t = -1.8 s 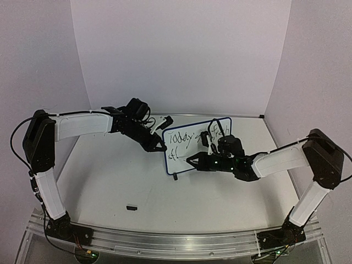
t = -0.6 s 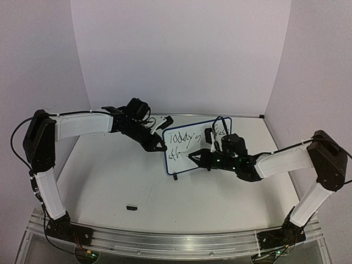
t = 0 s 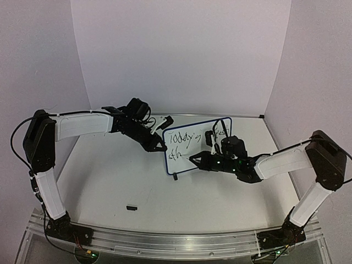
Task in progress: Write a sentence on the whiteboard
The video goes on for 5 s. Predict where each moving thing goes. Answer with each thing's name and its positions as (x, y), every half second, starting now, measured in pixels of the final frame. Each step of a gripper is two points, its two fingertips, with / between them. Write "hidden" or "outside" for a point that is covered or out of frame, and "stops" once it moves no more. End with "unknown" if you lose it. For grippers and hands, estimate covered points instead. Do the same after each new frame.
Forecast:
white marker: (191, 159) (192, 160) (195, 155) (199, 154) (200, 153) (197, 155) (196, 155) (194, 157) (194, 159) (196, 156) (197, 155)
right gripper: (189, 160)/(190, 157) (190, 161)/(191, 158) (193, 155)/(194, 152) (197, 154)/(197, 152) (198, 154)/(199, 151) (195, 156)/(196, 153) (194, 156)/(195, 154) (193, 158)/(193, 155) (192, 159)/(193, 157) (194, 157)/(195, 154) (195, 156)/(195, 153)

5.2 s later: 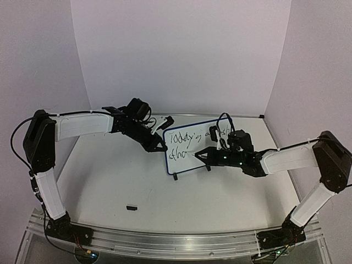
white marker: (197, 155) (198, 157) (200, 156) (200, 153) (200, 154) (199, 157) (200, 156) (201, 155) stops
right gripper: (195, 156)/(195, 153) (195, 158)/(196, 156) (198, 157)/(198, 154) (198, 154)/(199, 151) (197, 156)/(198, 153) (197, 158)/(197, 156) (198, 157)/(198, 154) (199, 156)/(200, 153) stops

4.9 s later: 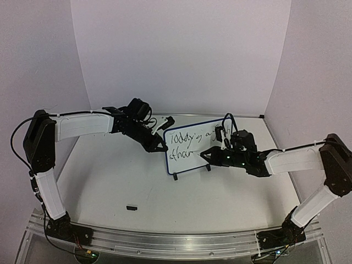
white marker: (202, 155) (204, 154) (205, 152) (205, 152) (203, 155) (204, 156) (207, 156) (210, 156) (210, 158) (210, 156) (217, 148)
right gripper: (200, 156)/(201, 153) (202, 155)/(202, 152) (202, 153)/(203, 150) (203, 153)/(203, 150) (201, 156)/(202, 153) (202, 157)/(203, 154) (205, 156)/(206, 154) (208, 156)/(209, 154) (208, 159)/(209, 156) (208, 157)/(209, 155) (214, 149)/(215, 146)

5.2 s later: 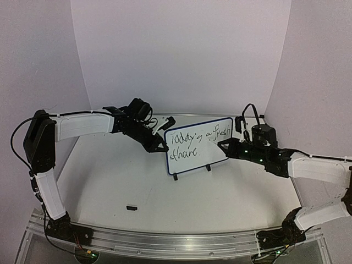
blue-framed whiteboard: (199, 145) (194, 146) (192, 146) (189, 146) stops
white marker: (219, 145) (234, 141) (238, 141) (241, 142) (241, 144) (236, 148) (235, 149) (236, 148) (236, 148) (236, 148) (233, 152)
left gripper: (168, 150)/(167, 147) (164, 150)/(164, 147) (154, 151)/(154, 148) (144, 152)/(145, 149) (139, 170)/(140, 165) (136, 201)/(138, 194) (136, 209)/(139, 203) (137, 211)/(139, 207) (137, 215)/(138, 209) (137, 215)/(139, 207) (141, 213)/(143, 206)
right gripper: (217, 145)/(218, 142) (231, 141)/(232, 138) (235, 141)/(236, 139) (239, 142)/(239, 139) (238, 145)/(238, 142) (233, 149)/(233, 146) (232, 149)/(233, 147) (233, 148)/(234, 146) (233, 148)/(234, 146) (234, 148)/(234, 146) (231, 153)/(231, 150)

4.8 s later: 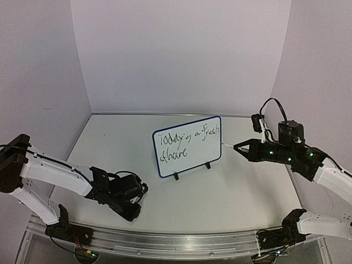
white marker: (236, 148) (227, 161) (218, 175) (211, 185) (206, 190) (204, 192) (203, 193) (202, 194) stops
black marker cap: hidden hidden hidden (168, 201) (177, 201) (181, 203) stops
left gripper: (137, 215)/(140, 207) (147, 211)/(149, 204) (157, 207)/(158, 202) (167, 205)/(167, 201) (175, 205)/(175, 201) (179, 207)/(179, 203) stops
right gripper: (234, 148)/(234, 146) (225, 162)/(225, 159) (217, 176)/(216, 173) (210, 186)/(209, 183) (206, 192)/(205, 188) (204, 194)/(202, 190) (203, 194)/(202, 191) (203, 196)/(201, 192) stops

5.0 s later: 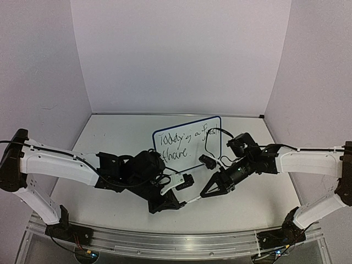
black marker cap: (182, 205) (181, 204) (181, 203) (181, 203) (182, 203) (184, 202) (186, 202) (188, 201) (190, 200) stops
left gripper: (180, 208)/(180, 204) (179, 208)/(179, 203) (179, 207)/(179, 203) (179, 208)/(179, 203) (180, 207)/(180, 202) (182, 206)/(182, 201) (185, 205)/(185, 201) (186, 204)/(186, 200) (188, 203)/(188, 199) stops

